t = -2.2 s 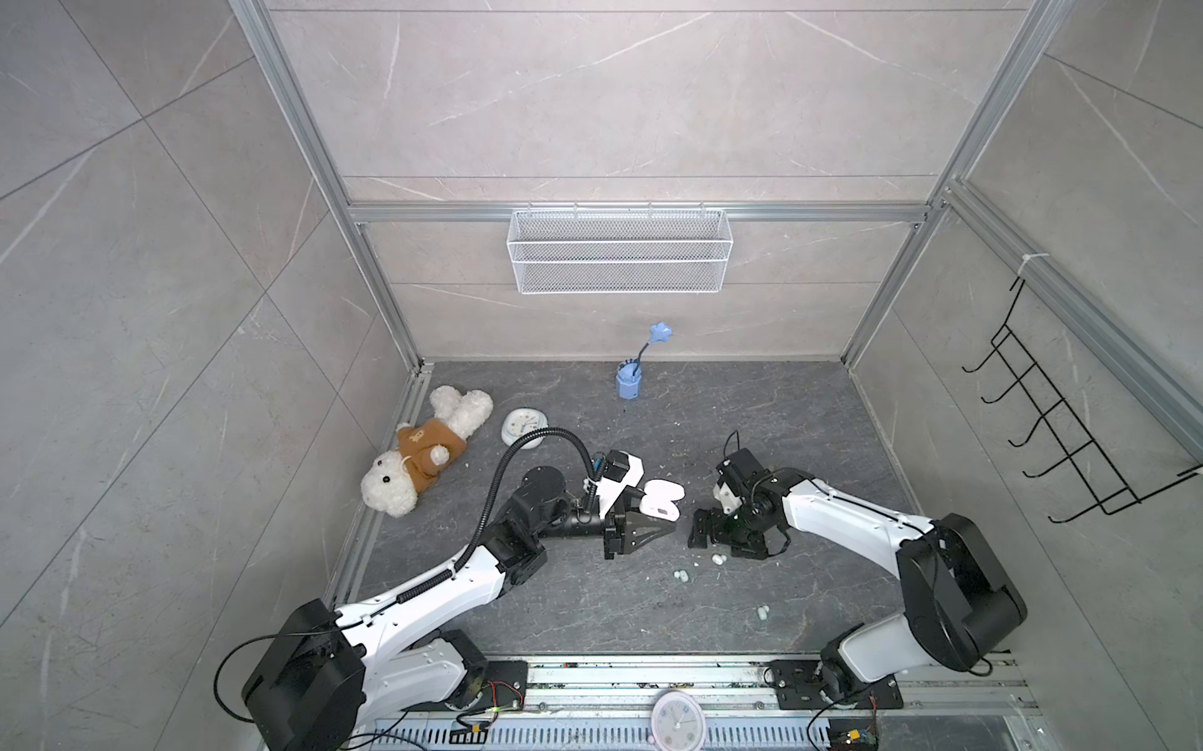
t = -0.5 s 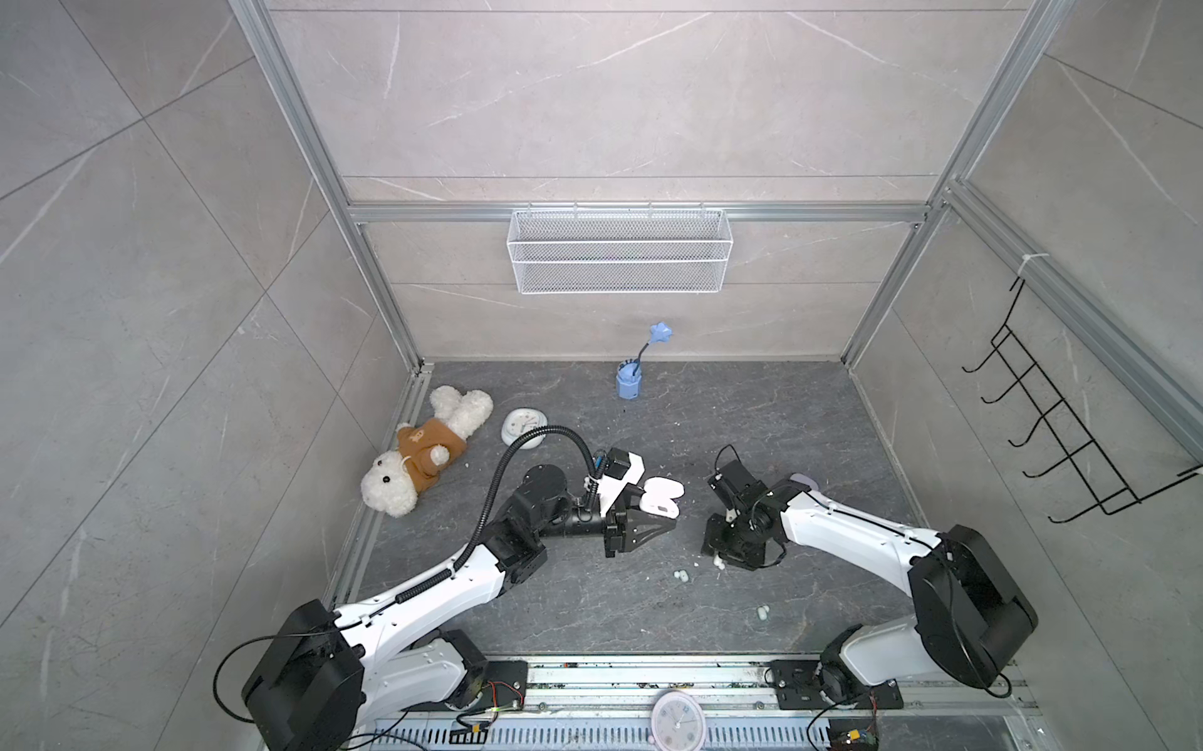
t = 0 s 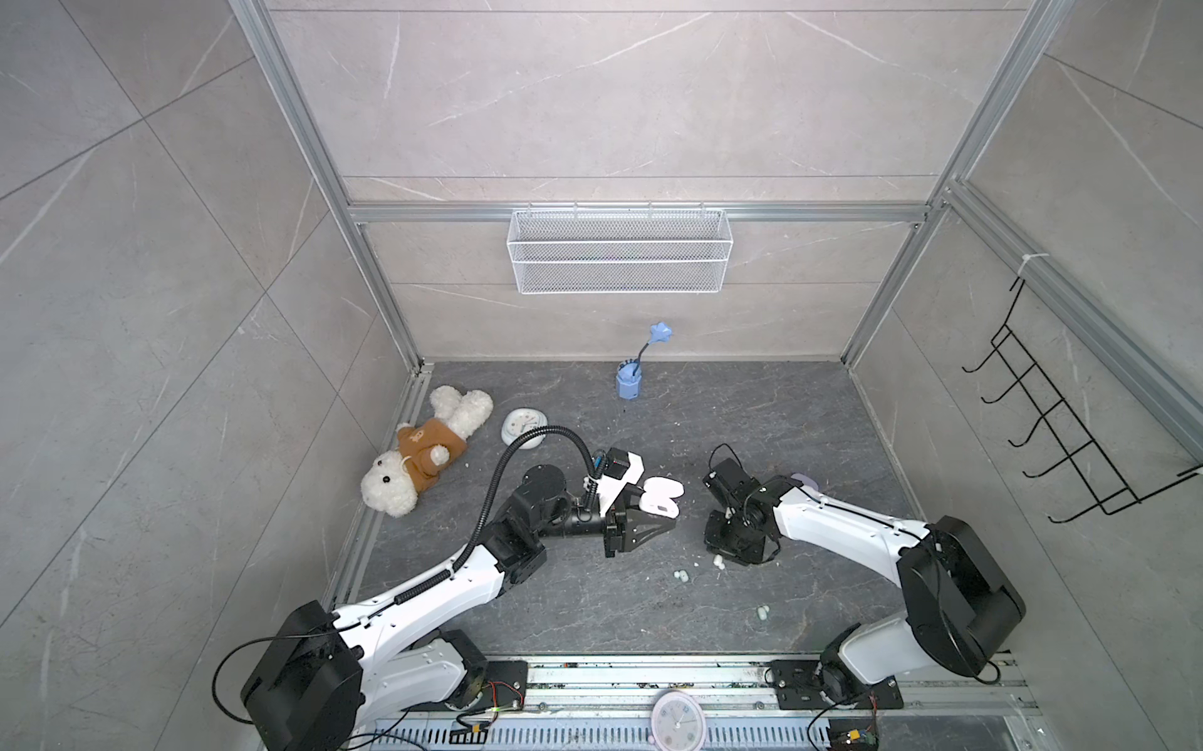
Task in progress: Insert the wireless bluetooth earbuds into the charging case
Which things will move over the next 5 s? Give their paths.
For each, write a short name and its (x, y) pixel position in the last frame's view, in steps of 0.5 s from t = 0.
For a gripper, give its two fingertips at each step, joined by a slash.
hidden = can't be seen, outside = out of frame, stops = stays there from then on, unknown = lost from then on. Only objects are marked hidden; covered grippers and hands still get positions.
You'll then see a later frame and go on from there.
white charging case: (662, 498) (662, 498) (662, 498) (660, 498) (660, 498) (660, 498) (661, 493) (669, 466) (677, 457) stops
white earbud: (718, 559) (718, 559) (718, 559) (718, 559) (718, 561) (718, 559) (714, 537) (717, 489) (707, 476) (694, 469) (689, 467)
robot's left gripper: (669, 504)/(674, 524) (669, 504)/(674, 524) (669, 504)/(674, 524) (668, 505)/(673, 525) (668, 505)/(673, 525) (668, 505)/(673, 525) (668, 503)/(673, 522) (678, 472)/(682, 490) (689, 464)/(692, 483) (691, 470)/(692, 489) (693, 473)/(693, 492)
robot's right gripper: (709, 550)/(726, 556) (710, 551)/(726, 556) (710, 553)/(725, 558) (711, 555)/(724, 559) (711, 558)/(722, 562) (713, 559)/(721, 561) (710, 532)/(717, 535) (712, 475)/(718, 477) (705, 464)/(710, 466) (690, 459)/(694, 461) (687, 458)/(691, 460)

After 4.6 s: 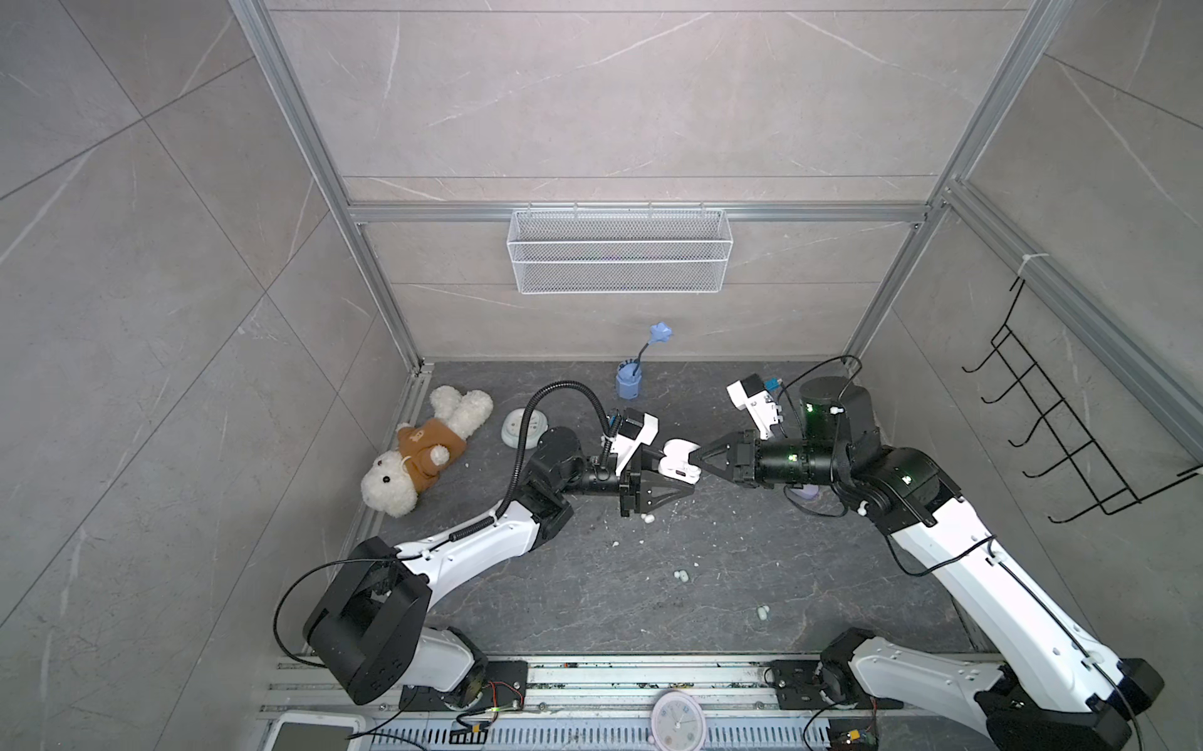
white charging case: (679, 460) (679, 460) (679, 458) (680, 458) (680, 458) (680, 460) (662, 466) (650, 477) (641, 486) stops
white earbud: (692, 467) (688, 467) (687, 469) (687, 470) (686, 471) (686, 473) (665, 477) (654, 489) (645, 499) stops
robot's left gripper: (691, 471)/(692, 490) (693, 471)/(693, 491) (693, 470)/(693, 489) (694, 470)/(694, 489) (695, 471)/(695, 490) (694, 471)/(695, 490) (672, 476)/(675, 494) (654, 491)/(658, 511) stops
robot's right gripper: (689, 458)/(693, 460) (685, 459)/(690, 461) (683, 459)/(689, 461) (678, 456)/(691, 460) (676, 454)/(696, 461) (677, 454)/(699, 461) (694, 463)/(719, 471) (674, 484)/(711, 499) (637, 515)/(670, 531) (623, 508)/(654, 525) (616, 499)/(646, 517)

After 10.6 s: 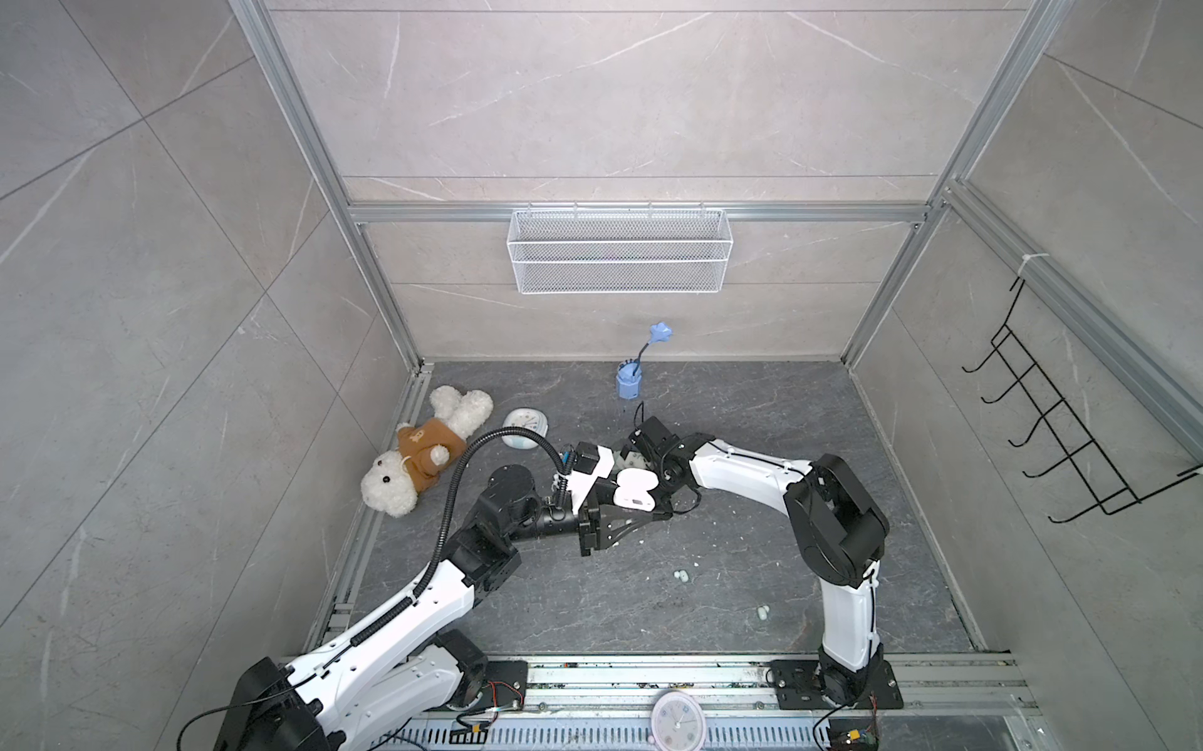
robot's right gripper: (601, 518)/(635, 520) (598, 522)/(633, 524) (609, 533)/(647, 537) (602, 523)/(639, 524) (600, 528)/(636, 530) (604, 530)/(640, 531) (609, 513)/(635, 510) (616, 522)/(631, 518) stops

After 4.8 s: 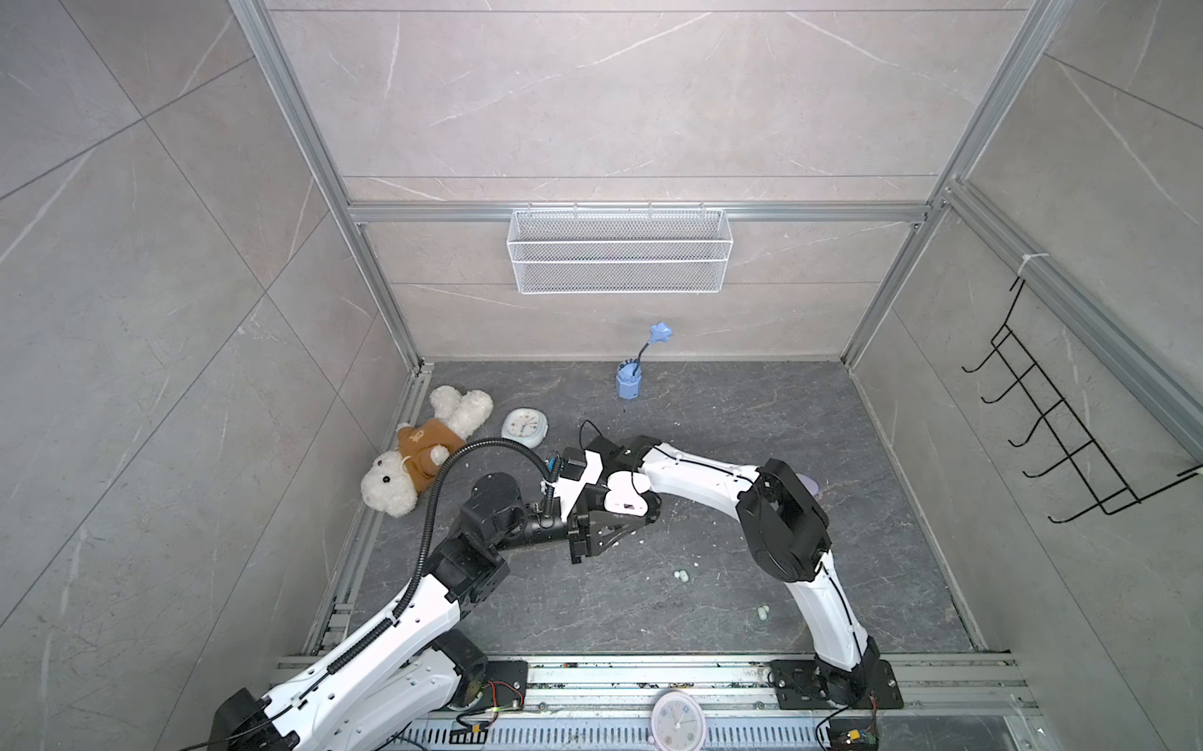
white charging case: (626, 494) (626, 494) (643, 477) (659, 460) (672, 447) stops
white earbud: (632, 505) (632, 505) (648, 488) (664, 472) (677, 459) stops
white earbud: hidden hidden hidden (720, 454) (691, 451) (668, 449) stops
robot's left gripper: (638, 500)/(643, 522) (638, 501)/(643, 523) (644, 498)/(650, 517) (666, 473)/(672, 492) (686, 451)/(689, 470) stops
robot's right gripper: (621, 529)/(631, 526) (625, 528)/(633, 526) (665, 494)/(673, 494) (706, 453)/(714, 455) (691, 437)/(696, 439) (661, 436)/(666, 438) (660, 438)/(665, 440) (659, 439)/(664, 442) (659, 438)/(671, 445) (672, 435)/(687, 442) (678, 408)/(701, 415)

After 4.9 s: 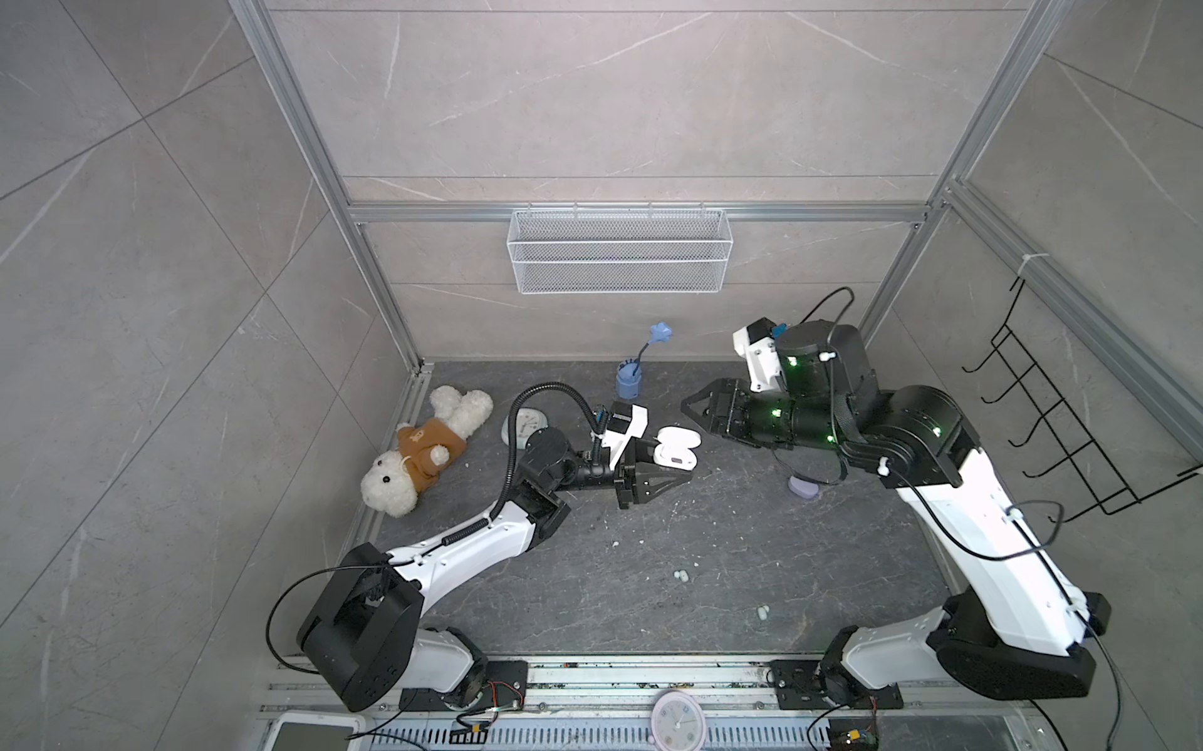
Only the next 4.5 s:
white charging case: (677, 449) (677, 460) (682, 473) (682, 485) (681, 491) (712, 493) (748, 495) (780, 508) (800, 529) (799, 533)
robot's left gripper: (689, 454)/(690, 476) (689, 457)/(691, 479) (691, 469)/(694, 491) (690, 480)/(693, 503) (690, 484)/(693, 507) (690, 484)/(693, 507) (682, 468)/(693, 515) (648, 471)/(674, 514) (626, 469)/(658, 506) (618, 466)/(651, 503)
robot's right gripper: (682, 406)/(703, 414) (671, 443)/(695, 448) (670, 455)/(713, 465) (662, 473)/(707, 485) (654, 484)/(690, 497) (658, 483)/(688, 494) (702, 472)/(730, 487) (779, 507)/(808, 523) (785, 520)/(812, 535) (779, 519)/(819, 542)

